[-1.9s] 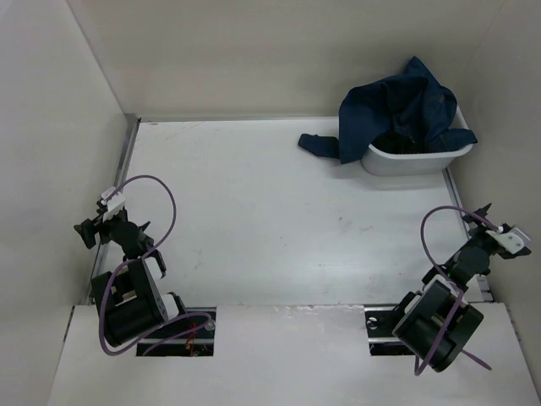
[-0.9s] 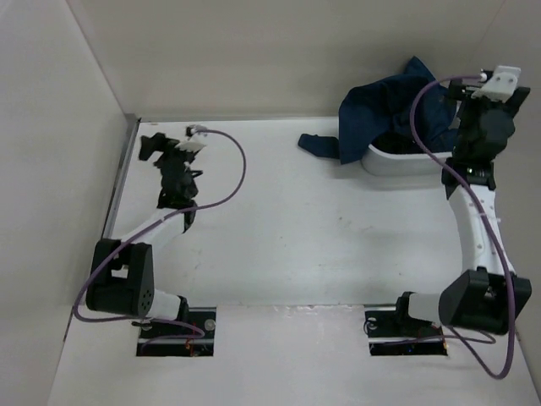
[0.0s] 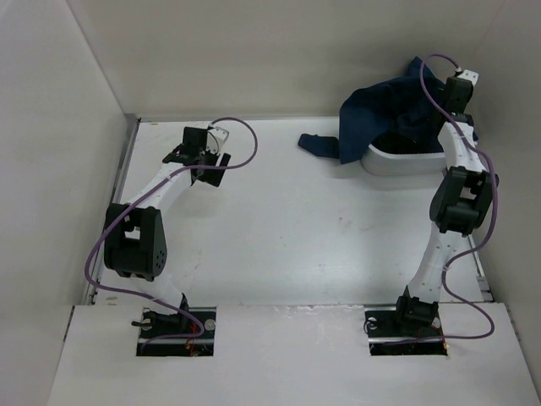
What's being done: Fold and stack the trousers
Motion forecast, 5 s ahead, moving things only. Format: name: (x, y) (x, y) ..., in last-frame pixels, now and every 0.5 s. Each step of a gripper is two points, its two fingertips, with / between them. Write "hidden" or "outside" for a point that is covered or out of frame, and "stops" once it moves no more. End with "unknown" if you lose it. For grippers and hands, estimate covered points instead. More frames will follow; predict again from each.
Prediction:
blue jeans: (396, 115) (364, 81) (241, 92) (241, 171) (238, 208) (236, 200) (243, 197) (269, 200) (267, 203) (267, 203) (272, 205)
black garment: (397, 140) (391, 139) (380, 132) (380, 132) (380, 132) (380, 132) (381, 132) (382, 132) (383, 132) (383, 132) (385, 128)
robot's left gripper: (194, 169)/(217, 178) (177, 169)/(202, 177) (157, 171)/(186, 175) (130, 176)/(159, 180) (145, 186)/(169, 201) (180, 237)/(192, 259) (165, 216)/(178, 237) (133, 215)/(149, 234) (115, 214)/(133, 233) (121, 227)/(135, 249) (128, 226)/(139, 248)
robot's right gripper: (439, 114)/(441, 115) (395, 47)/(396, 47) outside (297, 142)/(300, 140) (327, 169)/(349, 167) (335, 220)/(360, 232) (342, 203)/(342, 203) (364, 164)/(364, 164) (343, 149)/(368, 157) (362, 198)/(386, 211) (364, 190)/(376, 199)

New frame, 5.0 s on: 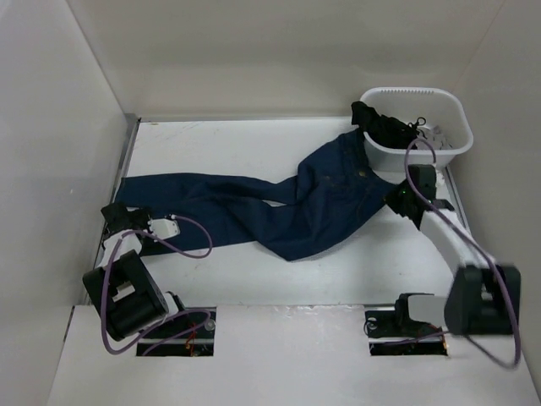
blue jeans: (272, 206) (266, 211) (266, 211) (273, 217) (277, 229) (276, 233) stops
white laundry basket: (417, 129) (417, 129) (417, 129) (417, 129) (417, 129) (417, 129) (417, 129) (417, 130) (418, 130) (406, 128) (408, 127)
black garment: (385, 128) (383, 127) (383, 127) (383, 127) (383, 127) (383, 127) (383, 127) (383, 127) (384, 128) (374, 130) (374, 127)
robot's left gripper: (129, 224)/(136, 247) (127, 202)/(132, 219) (130, 234)/(141, 239) (114, 243)/(119, 247) (101, 261)/(106, 268) (93, 220)/(106, 231) (132, 202)/(144, 203) (139, 201)/(143, 201) (128, 218)/(139, 221) (110, 202)/(122, 203) (109, 208)/(122, 209)
robot's right gripper: (385, 198)/(385, 198) (404, 206)/(404, 206) (411, 202)/(411, 202) (426, 217)/(426, 217) (446, 240)/(450, 254) (405, 210)/(423, 230) (383, 169)/(406, 183) (366, 184)/(390, 194) (365, 201)/(391, 201) (376, 177)/(402, 178) (367, 164)/(393, 164)

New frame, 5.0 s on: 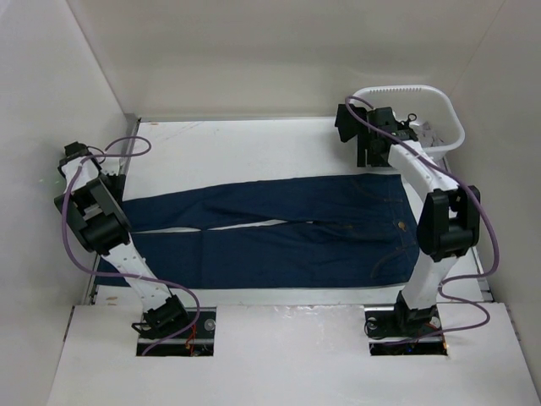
blue jeans: (276, 236) (276, 236) (276, 236) (274, 236) (269, 238) (264, 253) stops
robot's left gripper: (109, 208)/(122, 209) (109, 209)/(124, 209) (121, 207)/(123, 207) (124, 175)/(126, 175) (122, 171)/(125, 171) (103, 180)/(105, 180) (110, 177)/(112, 177) (109, 181)/(112, 181) (100, 185)/(102, 185) (100, 185)/(103, 185) (92, 192)/(94, 192)
robot's right gripper: (367, 164)/(392, 164) (357, 205)/(377, 219) (359, 186)/(377, 201) (369, 211)/(382, 232) (344, 233)/(355, 247) (335, 265)/(350, 288) (364, 211)/(385, 232) (363, 193)/(387, 204) (364, 192)/(386, 203) (354, 196)/(379, 206) (350, 200)/(371, 214)

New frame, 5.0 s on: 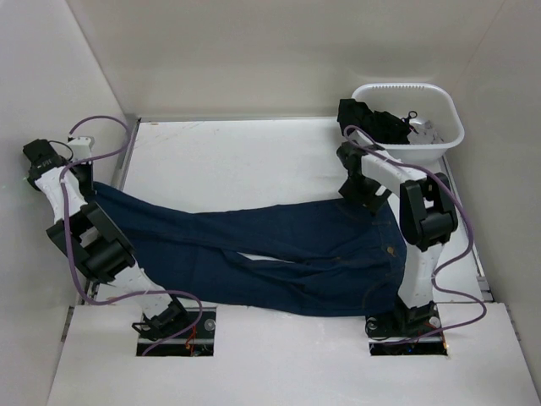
blue jeans: (262, 254) (261, 253) (260, 252) (263, 241) (272, 223) (271, 227) (258, 246) (259, 244) (260, 241) (267, 228) (275, 219)
robot's left gripper: (93, 190)/(96, 190) (93, 192)/(95, 192) (93, 191)/(95, 191) (97, 184)/(99, 184) (126, 133)/(129, 133) (103, 185)/(105, 186) (92, 230)/(95, 231) (98, 245)/(101, 246) (100, 238)/(103, 239) (134, 170)/(137, 171) (143, 136)/(145, 137)
robot's right gripper: (352, 203)/(374, 216) (339, 195)/(356, 214) (338, 202)/(345, 209) (357, 191)/(357, 191) (389, 164)/(389, 164) (383, 188)/(383, 188) (375, 239)/(378, 245) (385, 239)/(394, 268) (383, 249)/(384, 257) (398, 232)/(398, 232) (413, 223)/(412, 224)

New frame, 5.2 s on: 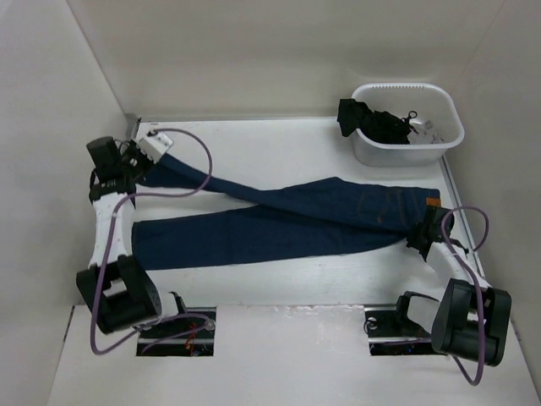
blue jeans: (277, 219) (294, 228) (296, 228) (296, 228) (296, 227) (298, 226) (297, 218) (296, 217) stops
robot's left gripper: (147, 153)/(149, 154) (139, 216)/(148, 226) (138, 239)/(147, 254) (137, 240)/(143, 252) (154, 228)/(157, 240) (150, 220)/(154, 230) (149, 198)/(155, 209) (146, 212)/(153, 221) (144, 227)/(146, 229) (137, 202)/(139, 204) (133, 194)/(141, 201)
robot's right gripper: (414, 229)/(413, 231) (423, 230)/(421, 234) (423, 229)/(420, 235) (425, 230)/(422, 237) (433, 233)/(431, 237) (437, 234)/(434, 238) (431, 226)/(429, 231) (432, 222)/(430, 228) (433, 226)/(431, 231) (430, 233)/(430, 233) (433, 229)/(431, 239)

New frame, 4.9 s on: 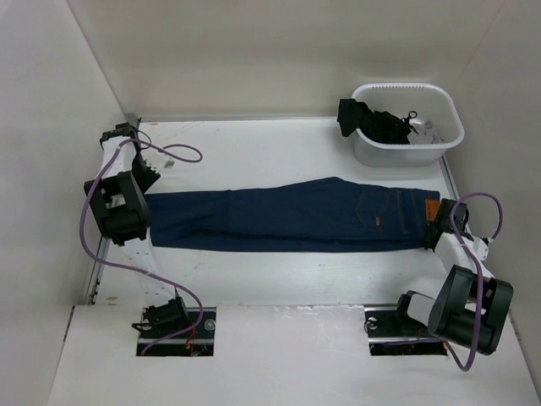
blue jeans: (292, 217) (292, 217) (292, 217) (292, 217) (292, 217) (290, 221) (291, 224) (290, 224) (288, 221) (289, 220) (280, 224)
robot's left gripper: (134, 199)/(139, 202) (150, 178)/(159, 191) (203, 222)/(205, 235) (206, 228)/(206, 231) (205, 225)/(205, 227) (200, 233)/(200, 236) (192, 241)/(194, 254) (130, 221)/(141, 229) (118, 222)/(130, 230) (129, 211)/(141, 219) (134, 208)/(146, 216)
robot's right gripper: (432, 234)/(432, 236) (424, 200)/(429, 217) (312, 236)/(324, 230) (297, 244)/(305, 236) (306, 236)/(306, 236) (306, 234)/(306, 234) (315, 238)/(326, 231) (417, 228)/(427, 255) (421, 222)/(422, 235) (444, 221)/(444, 221) (439, 217)/(439, 217)

